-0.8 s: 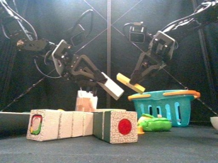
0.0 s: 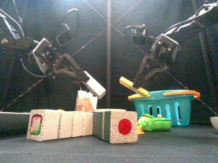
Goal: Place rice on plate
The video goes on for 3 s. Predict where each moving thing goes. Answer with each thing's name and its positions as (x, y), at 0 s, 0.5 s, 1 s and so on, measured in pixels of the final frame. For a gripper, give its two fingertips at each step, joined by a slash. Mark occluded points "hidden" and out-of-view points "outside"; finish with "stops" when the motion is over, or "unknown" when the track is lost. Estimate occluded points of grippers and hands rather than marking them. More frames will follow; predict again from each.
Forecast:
white toy rice block: (93, 85) (57, 83) (40, 101) (39, 103) (38, 104) (38, 104) (40, 109)
left gripper: (87, 80)/(83, 85) (51, 78)/(47, 82) (37, 97)/(33, 100) (37, 98)/(32, 102) (36, 99)/(32, 103) (36, 99)/(32, 103) (37, 99)/(32, 105)

